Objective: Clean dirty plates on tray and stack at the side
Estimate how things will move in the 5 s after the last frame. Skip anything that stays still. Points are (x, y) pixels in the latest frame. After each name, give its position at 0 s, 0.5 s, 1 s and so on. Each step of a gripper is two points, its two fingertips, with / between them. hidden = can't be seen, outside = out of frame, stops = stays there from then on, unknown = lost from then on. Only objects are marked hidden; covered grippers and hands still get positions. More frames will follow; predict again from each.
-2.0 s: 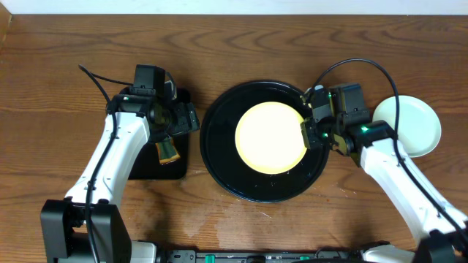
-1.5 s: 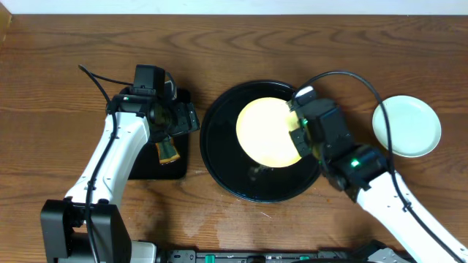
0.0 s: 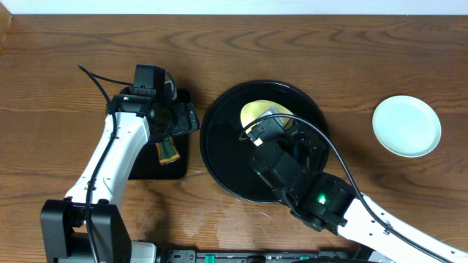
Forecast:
yellow plate: (268, 121) (268, 121) (275, 127) (334, 103) (374, 116) (407, 126) stops
robot's right gripper: (296, 117)/(296, 117) (296, 117)/(296, 117) (306, 115)/(306, 115) (386, 109)/(386, 109) (439, 146)/(439, 146) (426, 110)/(437, 130) (320, 119)/(339, 119) (275, 132)/(304, 116) (304, 128)/(340, 108) (323, 155)/(364, 140) (324, 156)/(364, 144)

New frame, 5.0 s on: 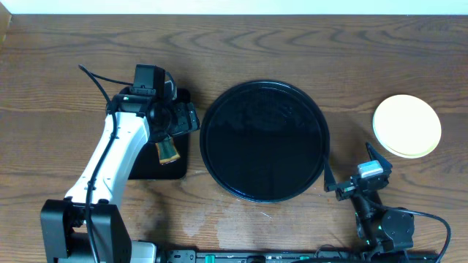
robot's left gripper: (170, 130)/(197, 122) (170, 130)/(197, 122) (166, 127)/(195, 120) (124, 97)/(160, 92) (108, 142)/(143, 134) (118, 151)/(150, 143) (121, 154)/(153, 146) stops

